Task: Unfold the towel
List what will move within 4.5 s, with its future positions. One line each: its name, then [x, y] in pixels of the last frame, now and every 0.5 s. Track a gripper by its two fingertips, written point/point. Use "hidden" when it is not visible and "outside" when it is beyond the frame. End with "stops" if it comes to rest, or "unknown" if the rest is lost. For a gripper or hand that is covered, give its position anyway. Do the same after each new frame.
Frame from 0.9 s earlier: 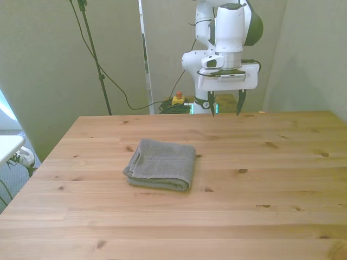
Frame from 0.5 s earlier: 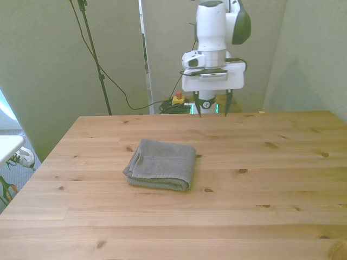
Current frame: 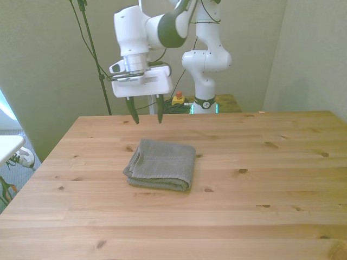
gray towel: [161, 165] [161, 165] [161, 165] [161, 165] [161, 165] [161, 164] [166, 164] [195, 165] [206, 168] [212, 172]
robot gripper: [138, 123]/[160, 123] [139, 132]/[160, 128] [139, 140]/[160, 134] [141, 145]/[159, 138] [143, 143]/[155, 141] [145, 141]/[151, 141] [168, 135]/[173, 134] [228, 130]/[232, 129] [244, 134]/[250, 131] [247, 139]/[257, 134]

